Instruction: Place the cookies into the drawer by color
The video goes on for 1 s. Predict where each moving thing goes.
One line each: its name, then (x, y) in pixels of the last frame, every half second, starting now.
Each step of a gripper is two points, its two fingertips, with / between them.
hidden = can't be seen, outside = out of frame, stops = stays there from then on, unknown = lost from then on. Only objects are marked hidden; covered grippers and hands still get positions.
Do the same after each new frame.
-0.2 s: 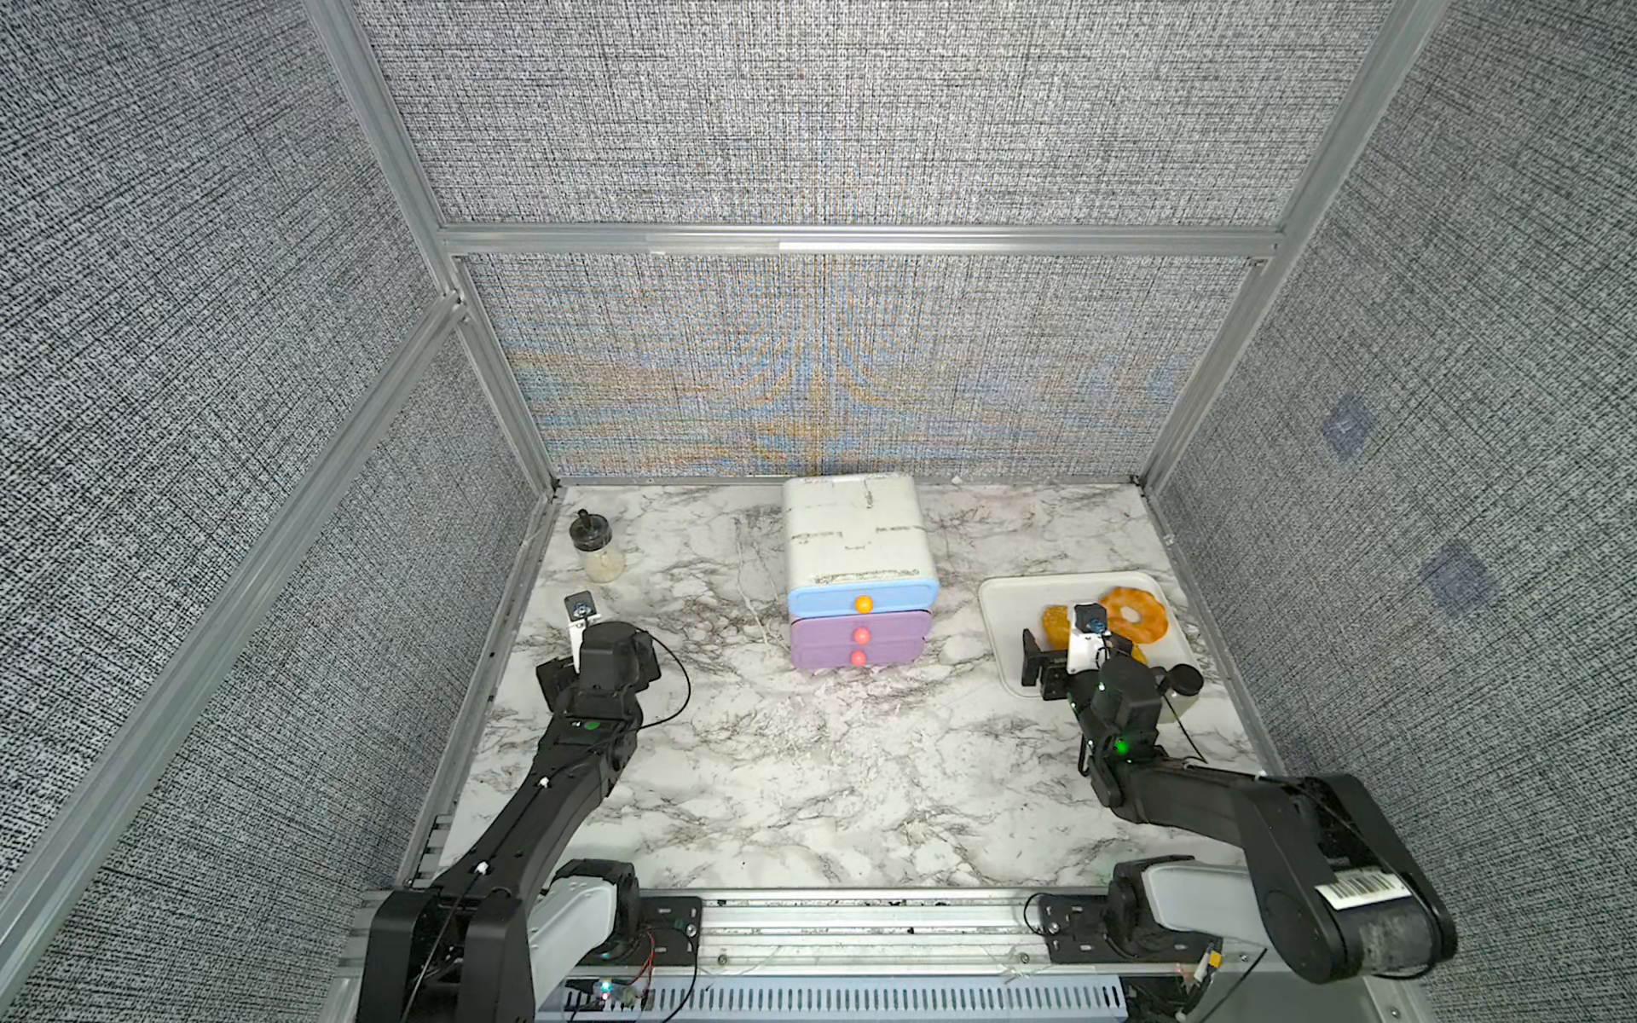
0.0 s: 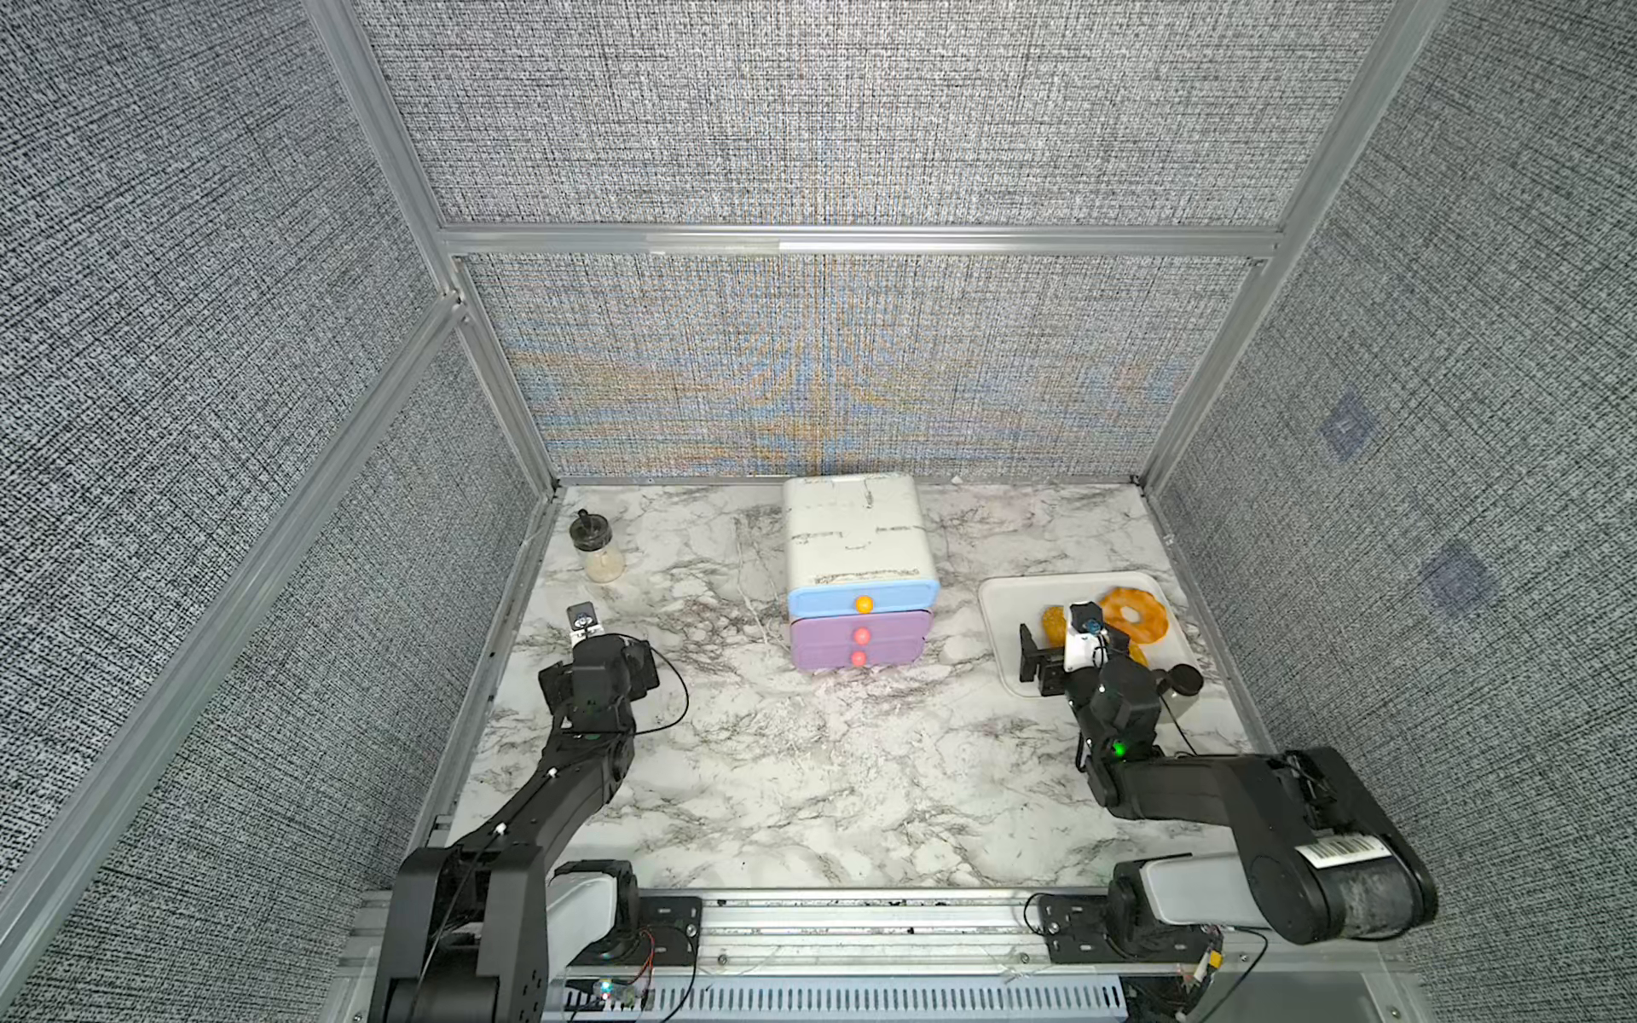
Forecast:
robot's left gripper: (563, 665)/(630, 645) (601, 618)/(664, 611) (607, 615)/(670, 611)

